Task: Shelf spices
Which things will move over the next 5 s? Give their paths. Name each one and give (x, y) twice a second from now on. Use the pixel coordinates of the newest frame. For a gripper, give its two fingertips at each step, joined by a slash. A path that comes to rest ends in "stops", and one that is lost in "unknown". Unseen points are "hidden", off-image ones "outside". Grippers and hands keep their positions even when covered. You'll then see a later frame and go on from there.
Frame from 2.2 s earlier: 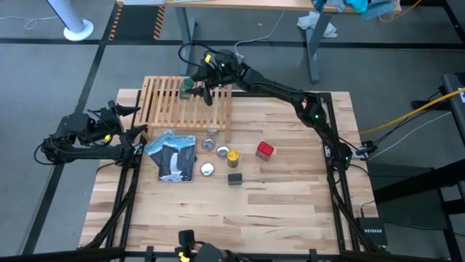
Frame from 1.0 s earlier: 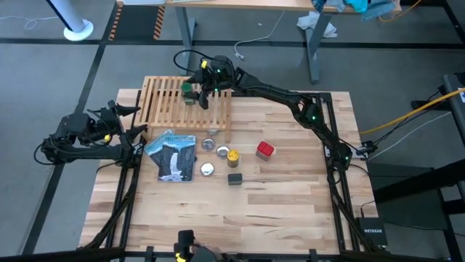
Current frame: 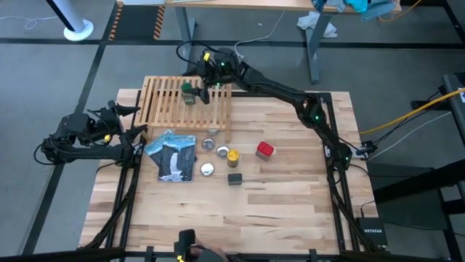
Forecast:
robot's right gripper: (183, 89)/(184, 73) (199, 92)/(198, 75) (223, 116)/(223, 100) (239, 115)/(241, 97) (265, 109)/(271, 90) (272, 122)/(280, 105) (254, 139)/(261, 125) (243, 154)/(247, 139) (236, 162)/(239, 148) (232, 166)/(234, 153) (230, 164)/(232, 151)

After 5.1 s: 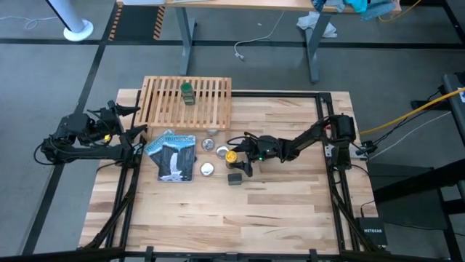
yellow-lidded spice jar: (231, 159) (231, 160) (230, 161) (230, 159) (232, 151) (230, 132) (221, 105) (212, 96) (208, 94) stops
robot's right gripper: (229, 165)/(230, 152) (227, 166)/(228, 155) (227, 164)/(228, 156) (226, 165)/(226, 157) (227, 160)/(226, 152) (228, 138)/(228, 129) (216, 104)/(218, 93) (204, 100)/(205, 91) (201, 97)/(202, 88) (202, 98)/(203, 87) (201, 98)/(203, 84)

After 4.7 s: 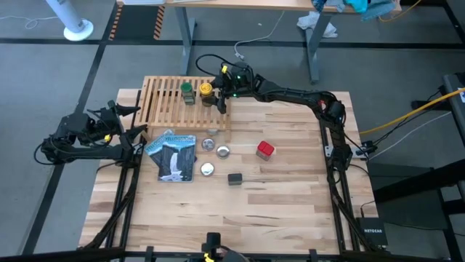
robot's left gripper: (141, 109)/(147, 125) (141, 109)/(147, 125) (141, 109)/(147, 125) (141, 109)/(147, 125) (141, 109)/(147, 125) (141, 107)/(146, 121) (170, 132)/(174, 142) (198, 153)/(198, 168) (208, 164)/(208, 181) (222, 171)/(222, 187) (229, 167)/(230, 184)
robot's right gripper: (202, 100)/(204, 87) (200, 95)/(202, 81) (200, 90)/(202, 75) (223, 87)/(223, 73) (250, 89)/(251, 71) (276, 94)/(280, 75) (293, 103)/(299, 84) (299, 112)/(307, 95) (303, 120)/(310, 104) (299, 130)/(304, 114) (297, 129)/(303, 113)

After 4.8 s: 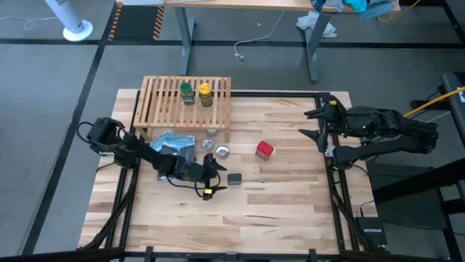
dark rectangular spice tin: (235, 179) (235, 179) (235, 179) (231, 173) (227, 166) (213, 153) (169, 119) (151, 115) (146, 117) (142, 119) (145, 116)
robot's left gripper: (227, 171)/(227, 188) (229, 167)/(230, 183) (236, 174)/(235, 190) (236, 175)/(236, 184) (237, 175)/(237, 181) (215, 150)/(215, 156) (164, 113)/(166, 119) (147, 110)/(149, 116) (134, 111)/(136, 117) (141, 118)/(142, 124) (149, 118)/(151, 124)
robot's right gripper: (298, 130)/(303, 114) (297, 129)/(303, 113) (297, 130)/(303, 113) (297, 130)/(303, 113) (297, 130)/(303, 113) (297, 130)/(303, 113) (297, 129)/(302, 113) (297, 136)/(299, 118) (293, 135)/(295, 118) (287, 136)/(289, 119) (287, 136)/(289, 119)

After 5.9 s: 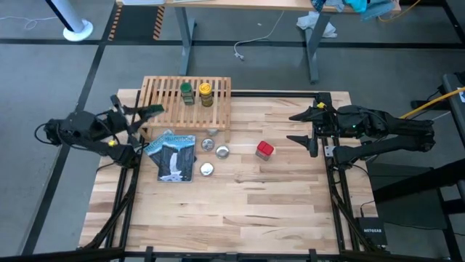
dark rectangular spice tin: (151, 111) (132, 92) (143, 100) (170, 121) (189, 120) (176, 109) (163, 114) (162, 114) (165, 107) (166, 101) (166, 100)
robot's left gripper: (150, 109)/(152, 115) (132, 91)/(136, 97) (136, 96)/(140, 101) (167, 123)/(169, 129) (190, 116)/(192, 122) (173, 104)/(175, 110) (163, 115)/(164, 121) (161, 112)/(162, 117) (165, 104)/(166, 109) (163, 96)/(165, 101) (162, 93)/(163, 98)

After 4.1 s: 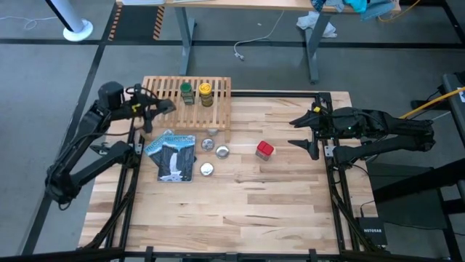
robot's left gripper: (165, 103)/(166, 108) (163, 95)/(164, 100) (162, 94)/(163, 98) (162, 92)/(164, 99) (159, 79)/(162, 86) (140, 87)/(144, 96) (130, 130)/(133, 140) (134, 146)/(136, 155) (135, 148)/(136, 157) (140, 147)/(141, 155) (145, 147)/(145, 155)
robot's right gripper: (288, 141)/(290, 124) (288, 141)/(290, 124) (288, 141)/(290, 124) (288, 142)/(289, 125) (288, 142)/(289, 125) (285, 140)/(286, 123) (275, 162)/(270, 144) (265, 176)/(258, 160) (280, 163)/(280, 147) (287, 160)/(292, 147) (274, 159)/(279, 148)

